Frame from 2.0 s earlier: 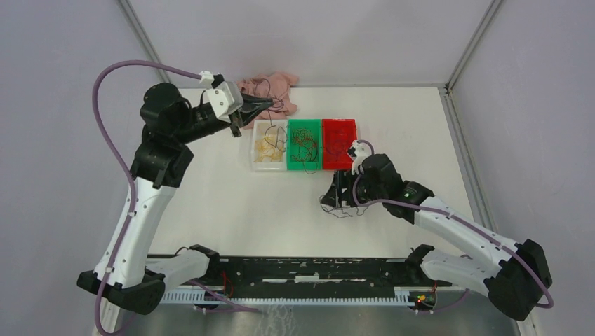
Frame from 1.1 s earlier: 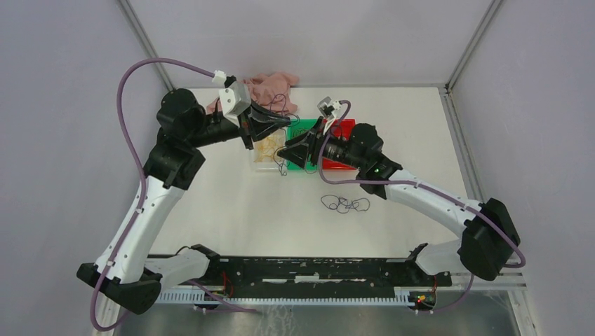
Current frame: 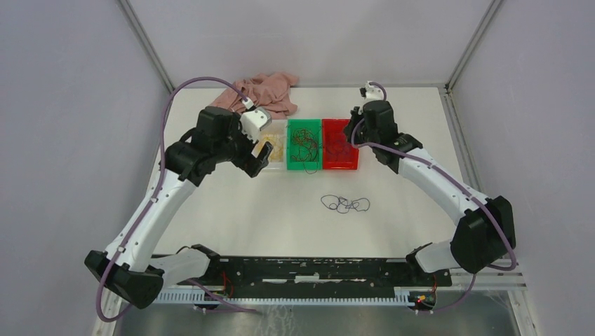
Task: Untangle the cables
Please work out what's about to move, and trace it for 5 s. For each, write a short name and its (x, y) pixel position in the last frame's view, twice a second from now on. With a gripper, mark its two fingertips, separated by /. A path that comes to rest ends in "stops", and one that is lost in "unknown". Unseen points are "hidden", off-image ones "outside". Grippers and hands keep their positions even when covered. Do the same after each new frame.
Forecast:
long thin purple cable: (338, 147) (337, 129) (333, 101) (333, 108) (336, 133) (335, 145) stops
robot's left gripper: (247, 143)/(267, 162) (237, 141)/(259, 159) (239, 143)/(260, 162) (284, 140)/(293, 157) (299, 140)/(302, 152) (277, 144)/(279, 150) (274, 150)/(277, 163) (275, 148)/(277, 161) stops
robot's right gripper: (345, 129)/(345, 129) (352, 99)/(352, 99) (346, 76)/(346, 76) (342, 70)/(342, 70) (330, 93)/(333, 94) (313, 138)/(320, 135) (322, 124)/(329, 121) (331, 131)/(336, 123) (326, 121)/(326, 120) (329, 122)/(329, 122) (327, 125)/(335, 113)

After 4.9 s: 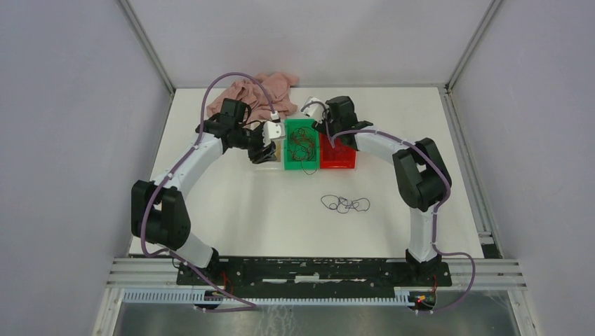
long thin purple cable: (336, 143) (335, 143) (333, 139) (328, 128) (331, 118) (339, 99) (353, 89) (348, 99) (346, 111) (344, 103) (341, 101)
robot's left gripper: (275, 146)/(277, 159) (275, 146)/(276, 159) (275, 147)/(276, 159) (277, 135)/(279, 149) (290, 118)/(293, 135) (318, 114)/(323, 127) (329, 115)/(330, 117) (330, 109)/(330, 109) (323, 115)/(326, 125) (314, 111)/(317, 120) (321, 124)/(321, 126)
robot's right gripper: (329, 127)/(336, 115) (325, 122)/(328, 116) (326, 117)/(326, 117) (333, 90)/(333, 90) (343, 89)/(343, 89) (354, 73)/(354, 73) (373, 59)/(373, 59) (357, 78)/(357, 78) (356, 97)/(356, 97) (355, 84)/(355, 84) (349, 81)/(349, 81)

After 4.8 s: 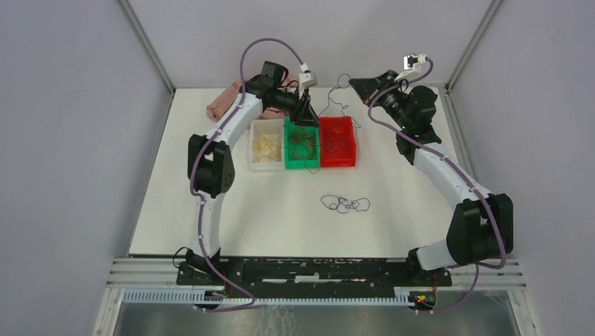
long thin purple cable: (341, 100) (339, 101) (343, 126) (341, 130) (341, 130) (341, 129) (341, 127) (343, 118) (351, 107) (358, 98) (360, 93)
robot's left gripper: (319, 121)/(320, 126) (323, 123)/(323, 123) (325, 107)/(325, 107) (326, 105)/(326, 105) (324, 110)/(324, 110) (320, 109)/(324, 118) (304, 137)/(306, 148) (305, 139)/(305, 139) (299, 150)/(299, 150) (299, 129)/(303, 142) (298, 142)/(298, 159)
robot's right gripper: (352, 80)/(352, 80) (348, 82)/(348, 82) (326, 110)/(333, 109) (314, 123)/(321, 119) (324, 120)/(334, 115) (320, 114)/(320, 114) (325, 104)/(325, 104) (331, 92)/(331, 92) (353, 71)/(353, 71) (359, 64)/(359, 64) (364, 58)/(364, 58)

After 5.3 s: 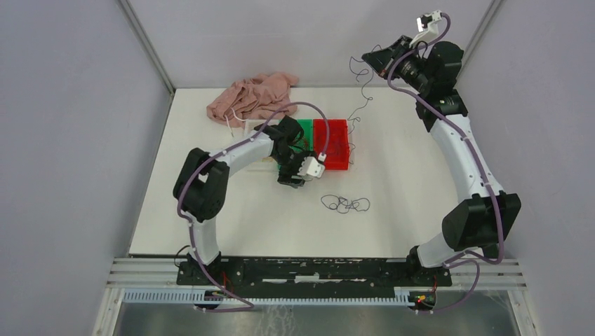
long thin purple cable: (361, 91) (362, 88) (362, 87) (361, 85) (355, 72) (340, 66) (325, 74) (323, 89) (324, 107) (334, 137) (331, 145)
red bin: (331, 145) (331, 138) (330, 133) stops
robot's left gripper: (304, 170)/(297, 187) (307, 162)/(303, 171) (301, 154)/(301, 154) (299, 131)/(299, 131) (291, 108)/(295, 127) (253, 138)/(261, 147) (255, 146)/(259, 151) (252, 136)/(261, 150) (245, 107)/(259, 124) (230, 122)/(246, 134) (230, 128)/(245, 139)
robot's right gripper: (365, 55)/(365, 55) (367, 53)/(367, 53) (370, 52)/(370, 52) (372, 49)/(372, 49) (366, 34)/(366, 34) (332, 18)/(332, 18) (323, 54)/(323, 54) (320, 74)/(320, 74) (321, 87)/(321, 87) (322, 107)/(322, 107) (322, 132)/(322, 132)

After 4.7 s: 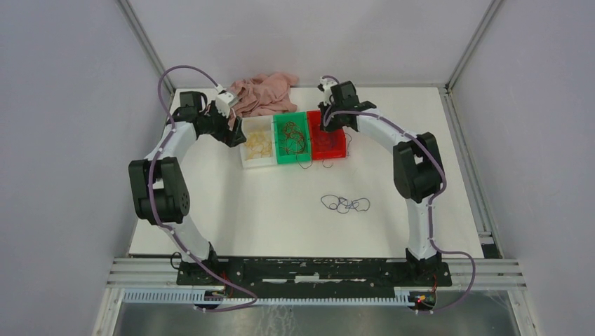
robot's left gripper: (230, 128)/(245, 140) (229, 127)/(244, 139) (229, 129)/(244, 142) (229, 128)/(244, 141) (227, 115)/(243, 128) (227, 115)/(243, 128) (228, 114)/(243, 128) stops
robot's right gripper: (321, 128)/(321, 128) (329, 135)/(329, 135) (336, 146)/(336, 146) (328, 133)/(339, 128) (349, 116)/(364, 115) (354, 135)/(369, 135) (351, 142)/(362, 142) (352, 141)/(352, 141) (353, 128)/(360, 129) (349, 133)/(360, 134) (346, 133)/(353, 133)

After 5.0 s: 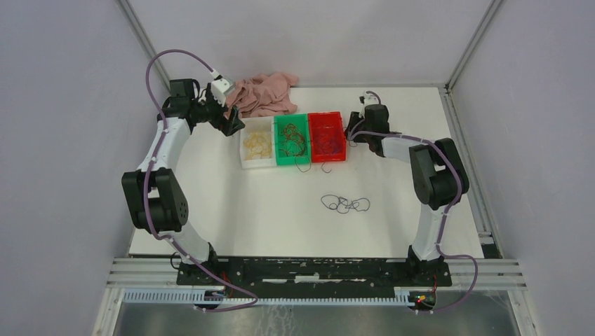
looped dark purple cable: (345, 204) (345, 204) (345, 204) (345, 204) (345, 204) (345, 204) (345, 204) (345, 204) (341, 213) (335, 170) (333, 139)
robot's right gripper: (345, 133)/(352, 133) (345, 134)/(345, 134) (342, 123)/(342, 123) (328, 132)/(328, 132) (339, 146)/(339, 146) (332, 129)/(340, 126) (334, 132)/(356, 124) (345, 196)/(363, 193) (348, 205)/(350, 205) (349, 150)/(349, 150) (344, 114)/(344, 114)

